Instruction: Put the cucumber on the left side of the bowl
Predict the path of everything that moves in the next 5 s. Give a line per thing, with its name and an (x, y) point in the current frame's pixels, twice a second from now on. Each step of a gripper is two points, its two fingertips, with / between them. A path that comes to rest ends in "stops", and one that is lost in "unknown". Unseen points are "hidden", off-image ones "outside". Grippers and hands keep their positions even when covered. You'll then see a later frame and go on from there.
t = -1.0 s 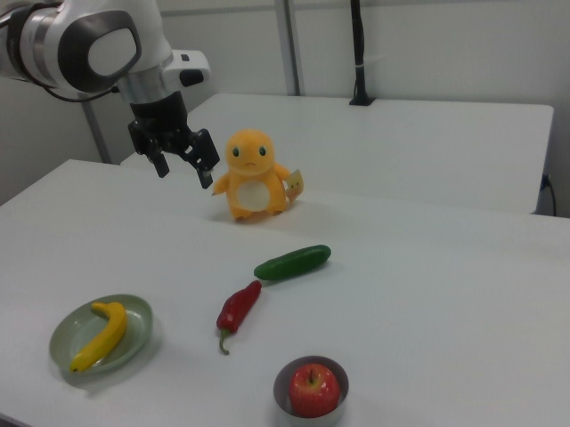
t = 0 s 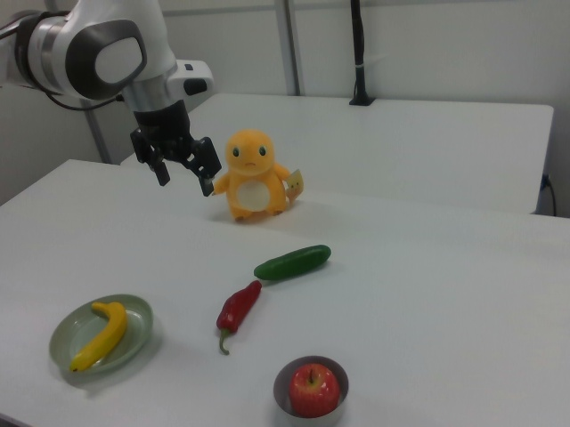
green cucumber: (293, 263) (293, 263) (293, 263) (293, 263) (294, 264) (296, 266) (298, 268) (288, 259) (270, 272) (257, 314) (246, 353)
gripper: (209, 193)/(169, 184) (246, 205)/(206, 197) (301, 219)/(264, 211) (322, 248)/(287, 238) (324, 260)/(293, 245) (321, 271)/(293, 256) (315, 269)/(300, 262) (311, 260)/(296, 253) (277, 265)/(260, 260) (247, 311)/(226, 308) (266, 356)/(244, 352)

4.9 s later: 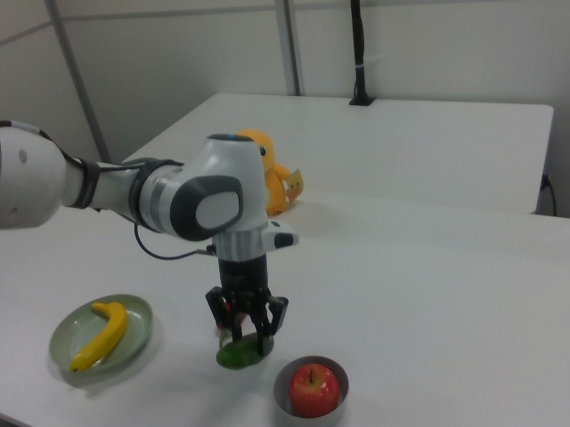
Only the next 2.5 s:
green cucumber: (245, 350) (250, 373) (235, 386) (200, 389) (189, 392) (194, 393)
gripper: (264, 352)/(242, 348) (271, 362)/(248, 357) (279, 354)/(240, 347) (262, 286)/(217, 275) (221, 198)/(184, 183) (214, 180)/(175, 167)

